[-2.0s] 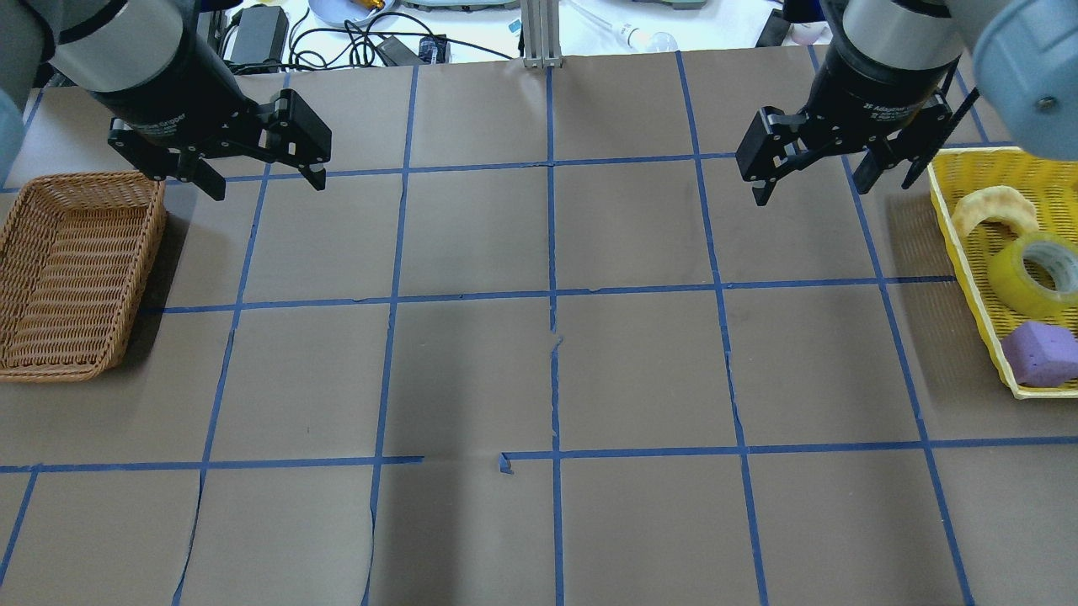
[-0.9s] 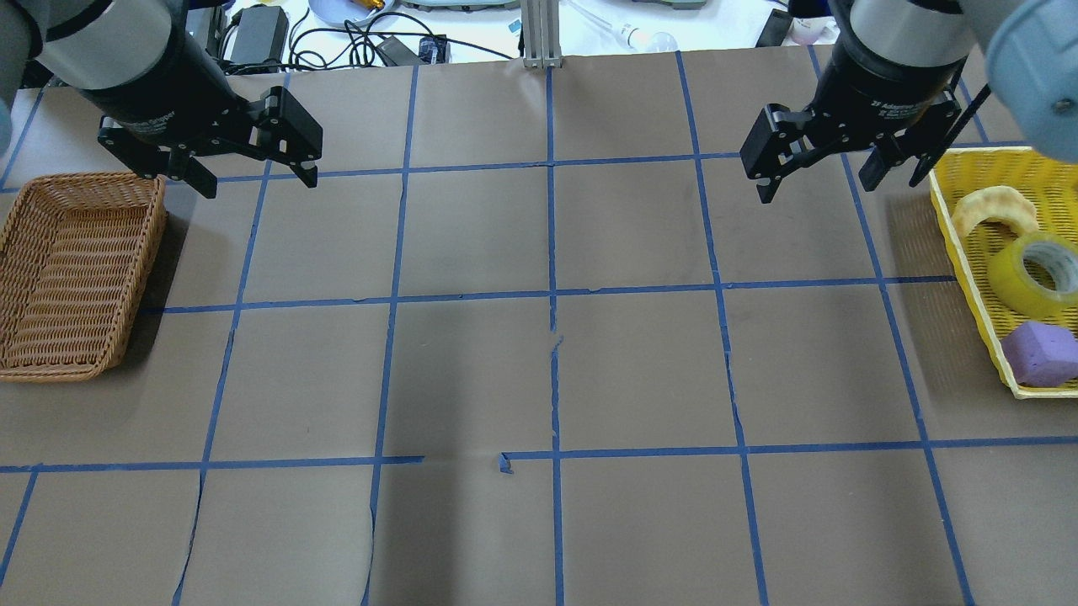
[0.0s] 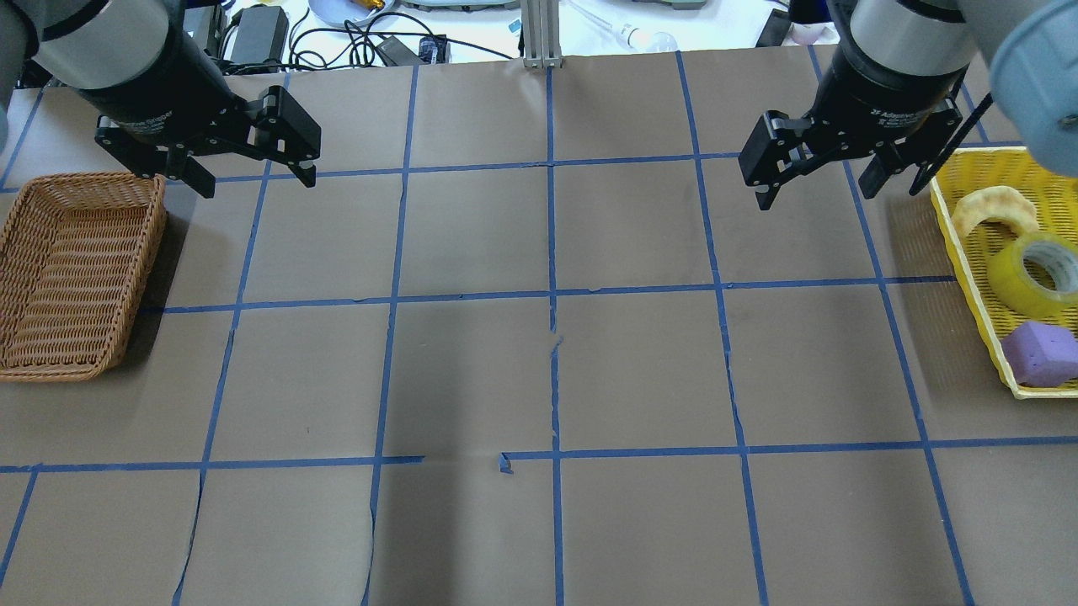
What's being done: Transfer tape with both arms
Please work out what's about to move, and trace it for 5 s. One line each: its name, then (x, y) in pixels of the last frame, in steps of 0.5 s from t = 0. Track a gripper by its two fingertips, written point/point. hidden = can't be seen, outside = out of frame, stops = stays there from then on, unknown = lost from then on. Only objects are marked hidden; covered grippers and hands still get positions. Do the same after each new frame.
yellow tape roll: (1038, 273) (1038, 273) (1038, 273) (1038, 273) (1038, 273) (1038, 272) (1044, 262) (1050, 252) (1018, 241) (841, 228) (665, 215)
robot's right gripper: (764, 202)/(860, 192) (766, 208)/(859, 199) (874, 177)/(963, 177) (965, 191)/(1042, 195) (992, 230)/(1062, 237) (1000, 252)/(1069, 265) (995, 259)/(1058, 274) (1019, 265)/(1036, 268) (1008, 212)/(1026, 215) (805, 189)/(822, 192) (619, 190)/(632, 197)

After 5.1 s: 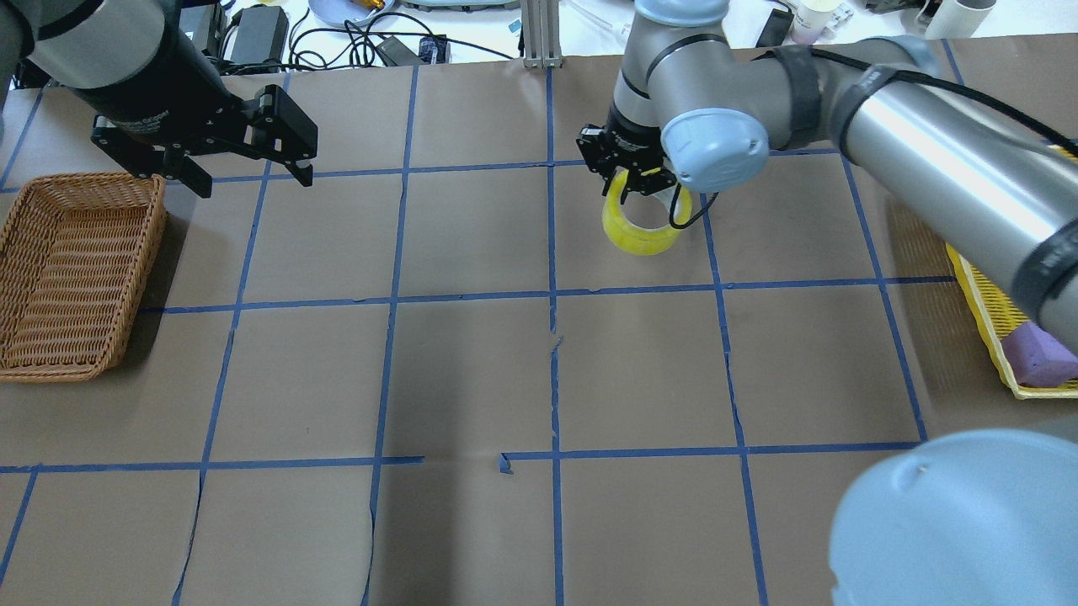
yellow tape roll: (647, 214) (596, 216) (555, 220) (544, 226) (544, 226) (544, 226) (544, 226) (550, 215) (442, 209) (301, 206) (160, 202)
robot's left gripper: (214, 190)/(306, 178) (210, 190)/(301, 177) (208, 191)/(299, 177) (244, 231)/(328, 210) (366, 273)/(422, 227) (466, 262)/(500, 211) (517, 253)/(543, 208) (532, 245)/(540, 233) (461, 185)/(472, 176) (291, 169)/(304, 165) (126, 192)/(139, 193)
robot's right gripper: (609, 190)/(622, 197) (547, 191)/(558, 198) (524, 196)/(536, 203) (509, 185)/(551, 206) (607, 161)/(673, 174) (701, 188)/(780, 193) (713, 204)/(796, 206) (727, 202)/(813, 200) (732, 199)/(819, 197) stops

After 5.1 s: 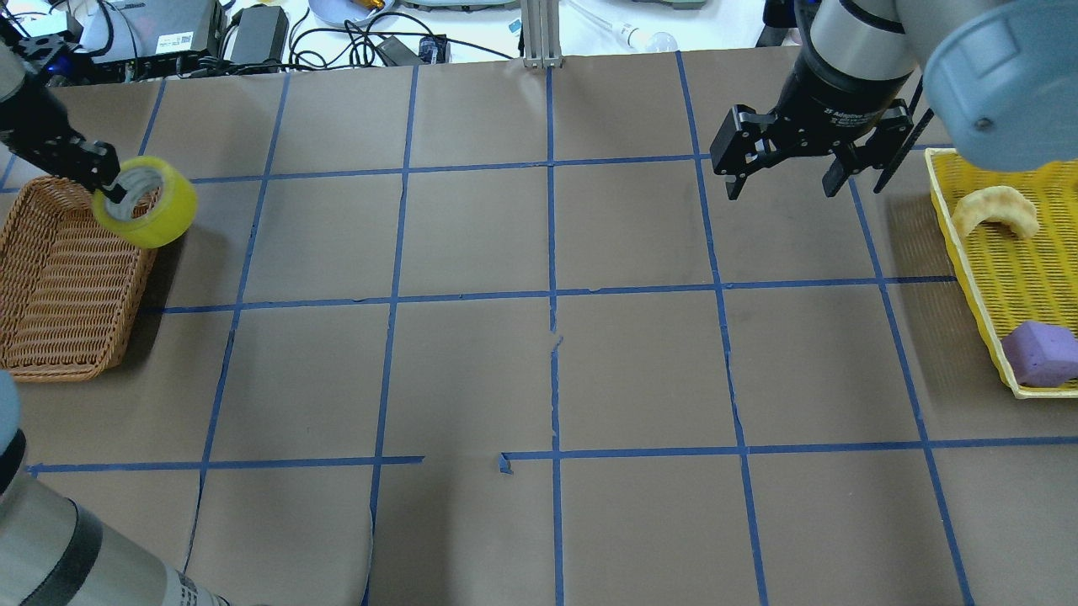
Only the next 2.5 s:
yellow tape roll: (145, 202) (64, 235) (67, 269) stops
robot's left gripper: (111, 196)/(124, 197) (24, 229)/(35, 232) (10, 255)/(27, 261) outside/(36, 232) (88, 146)/(161, 149) (211, 134)/(298, 124)

